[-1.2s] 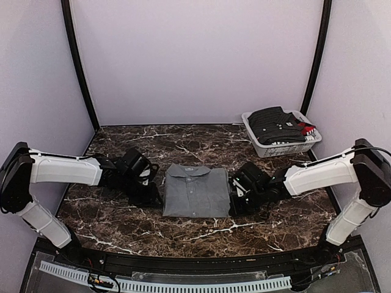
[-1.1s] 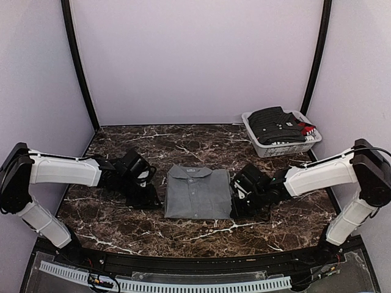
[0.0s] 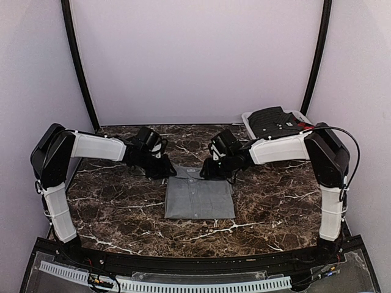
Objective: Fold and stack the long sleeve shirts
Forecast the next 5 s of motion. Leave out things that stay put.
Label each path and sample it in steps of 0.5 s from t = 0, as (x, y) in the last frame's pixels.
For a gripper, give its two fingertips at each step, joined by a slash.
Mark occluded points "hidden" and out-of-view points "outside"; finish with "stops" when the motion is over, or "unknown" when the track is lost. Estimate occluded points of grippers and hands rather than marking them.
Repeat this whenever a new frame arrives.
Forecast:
folded gray button-up shirt: (199, 193) (199, 193) (198, 192) (198, 192) (198, 192) (198, 192) (198, 192) (191, 191) (157, 189) (130, 187) (123, 187)
robot's left gripper: (171, 176)/(176, 174) (177, 170)/(177, 170) (169, 173)/(176, 171) (166, 160)/(172, 159) (169, 194)/(173, 193) (161, 190)/(170, 188) (164, 193)/(172, 191) (166, 192)/(167, 192) (125, 180)/(126, 180) (98, 175)/(98, 175) (83, 168)/(102, 170)
robot's right gripper: (201, 175)/(209, 176) (204, 171)/(204, 171) (207, 166)/(208, 166) (202, 174)/(203, 174) (204, 179)/(205, 179) (205, 167)/(211, 168) (217, 149)/(228, 149) (225, 137)/(237, 137) (223, 130)/(235, 129) (215, 136)/(227, 134) (212, 137)/(225, 134)

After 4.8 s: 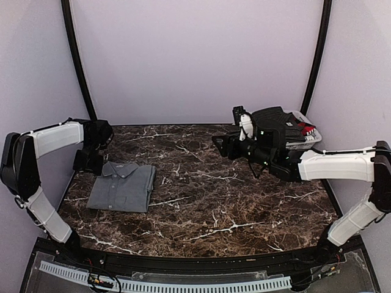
folded gray button-up shirt: (123, 187) (123, 187) (123, 187) (122, 188) (111, 193) (97, 200) (93, 203) stops
robot's left gripper: (80, 171)/(95, 174) (120, 161)/(143, 158) (151, 168)/(171, 163) (153, 174)/(173, 168) (141, 179)/(160, 171) (127, 188)/(147, 181) (121, 192)/(142, 185) (123, 188)/(143, 182) (131, 170)/(150, 164) (151, 152)/(170, 149) (161, 138)/(179, 135)
robot's right gripper: (213, 138)/(225, 135) (210, 139)/(228, 135) (214, 140)/(233, 137) (215, 140)/(234, 138) (215, 142)/(234, 139) (216, 146)/(235, 144) (217, 148)/(237, 145) (218, 149)/(237, 146) (218, 148)/(238, 146) (221, 141)/(243, 141) (230, 130)/(252, 131)

